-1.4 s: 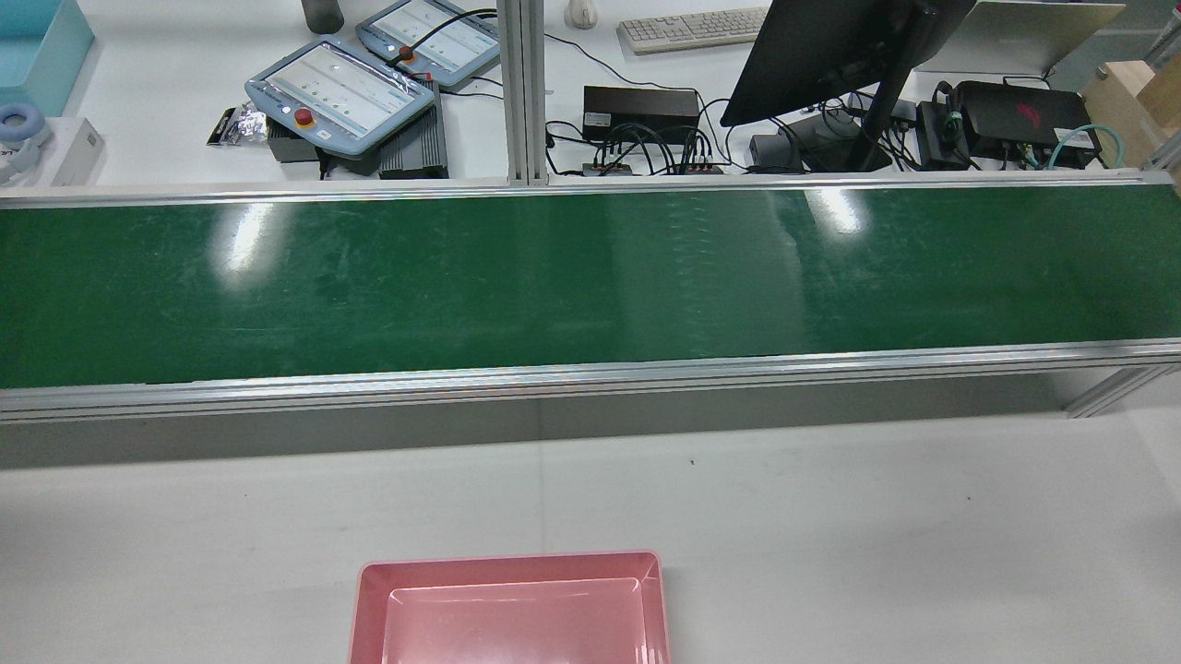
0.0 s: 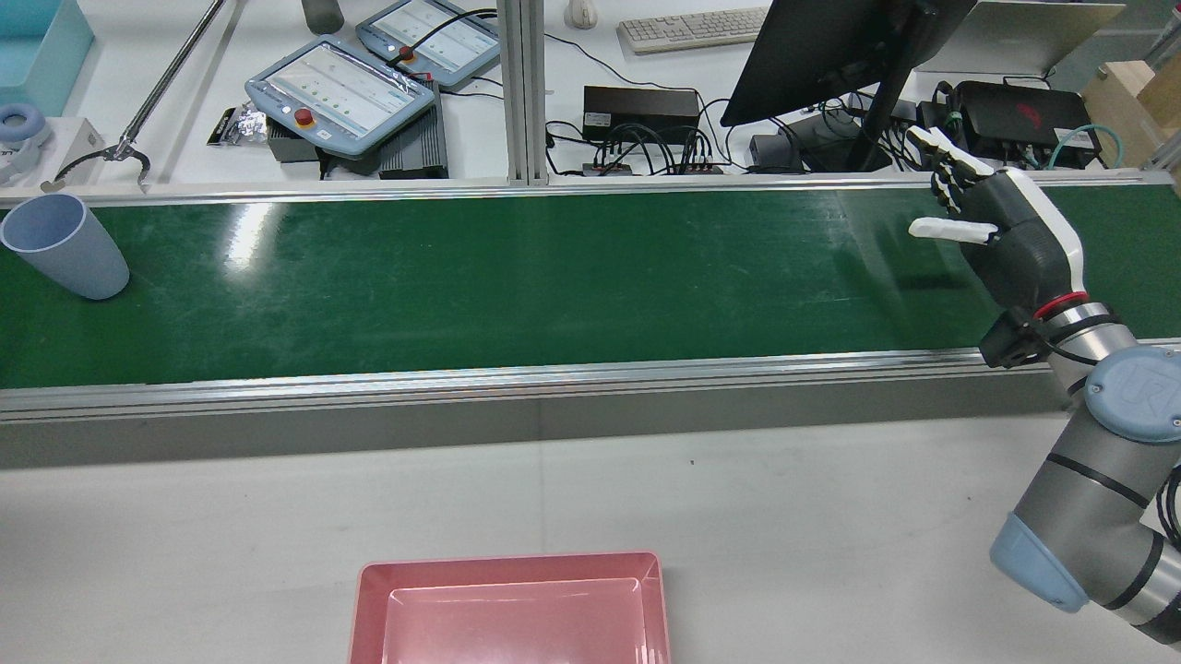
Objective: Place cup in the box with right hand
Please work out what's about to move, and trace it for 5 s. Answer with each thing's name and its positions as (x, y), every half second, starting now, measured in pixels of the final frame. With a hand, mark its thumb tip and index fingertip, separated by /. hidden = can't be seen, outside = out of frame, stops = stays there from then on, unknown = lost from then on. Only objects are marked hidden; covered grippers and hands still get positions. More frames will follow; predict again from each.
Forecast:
light blue plastic cup: (65, 245) (179, 243) (293, 239) (400, 235) (513, 232) (615, 229) (718, 226) (812, 224) (894, 223) (949, 213) (937, 199)
five-fingered robot hand: (912, 227)/(912, 131) (920, 231)/(916, 136) (921, 229)/(913, 139) (910, 242)/(899, 152) (911, 243)/(900, 154) (906, 247)/(897, 157) (902, 252)/(894, 160) (903, 253)/(896, 160) (899, 239)/(892, 174) (918, 211)/(905, 169) (926, 194)/(904, 146)

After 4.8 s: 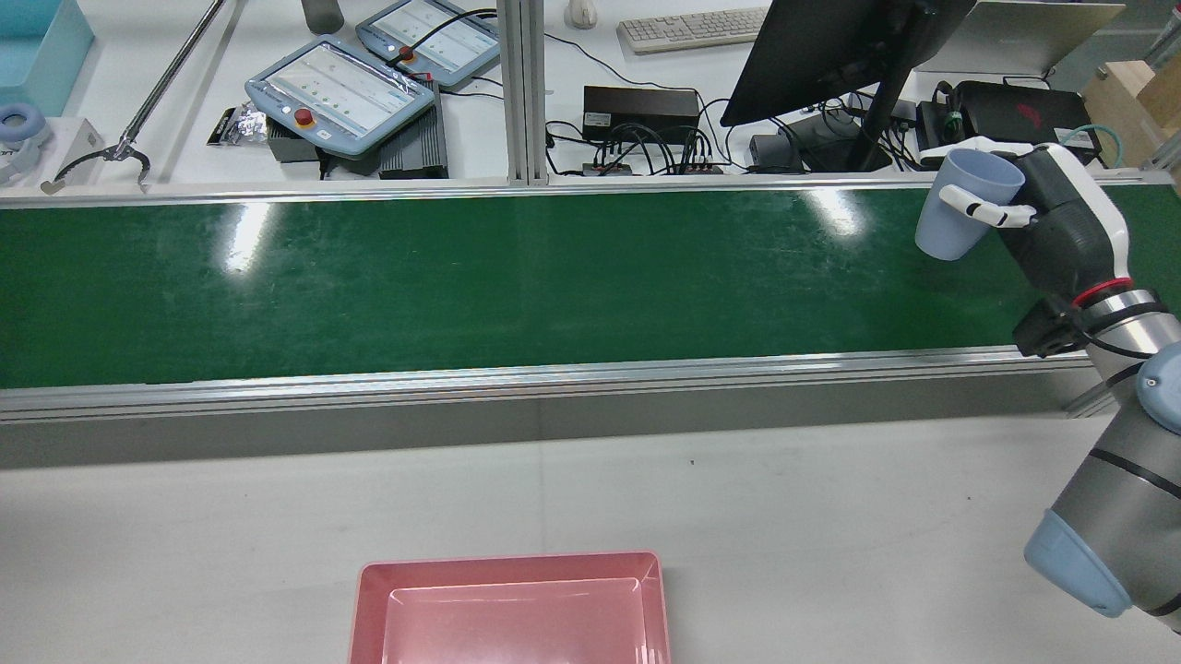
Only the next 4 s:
light blue plastic cup: (965, 203) (859, 249) (697, 394) (595, 515) (575, 577) (607, 662) (615, 662) (622, 662) (626, 662)
five-fingered robot hand: (941, 192)/(921, 155) (844, 254)/(815, 196) (671, 421)/(634, 345) (561, 581)/(521, 464) (538, 659)/(489, 486) (559, 662)/(491, 446) (729, 472)/(664, 297) (899, 281)/(836, 148) (984, 186)/(923, 74)

